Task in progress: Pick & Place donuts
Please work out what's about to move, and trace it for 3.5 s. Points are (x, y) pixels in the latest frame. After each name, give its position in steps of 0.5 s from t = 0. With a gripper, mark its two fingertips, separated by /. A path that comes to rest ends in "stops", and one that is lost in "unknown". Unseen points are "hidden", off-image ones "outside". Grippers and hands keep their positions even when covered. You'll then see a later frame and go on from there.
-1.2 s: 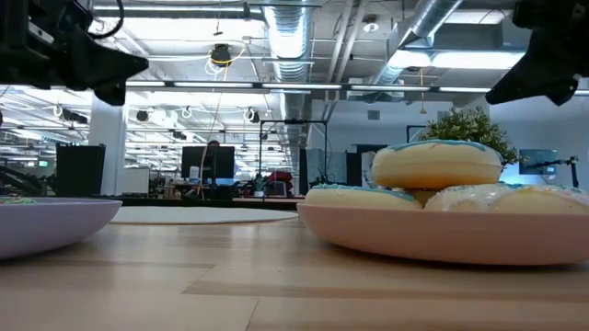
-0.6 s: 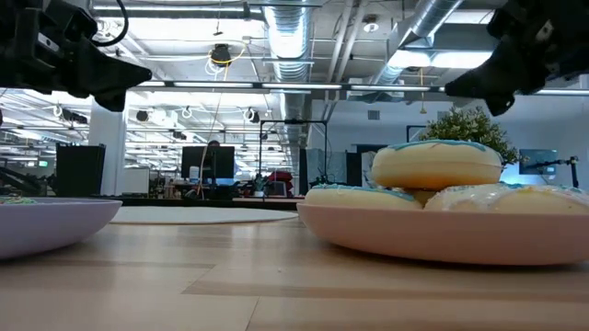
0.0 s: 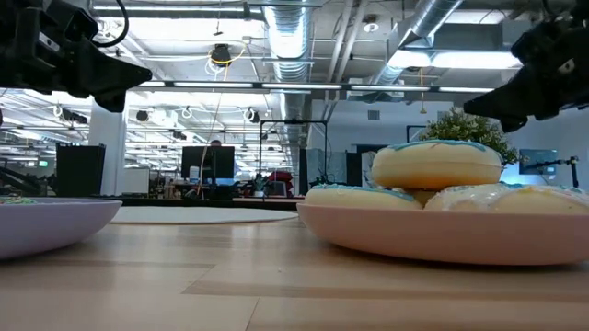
robot's right gripper: (463, 110)/(463, 110) (472, 76)/(472, 76) (468, 97)/(468, 97) (472, 106)/(472, 106) stops

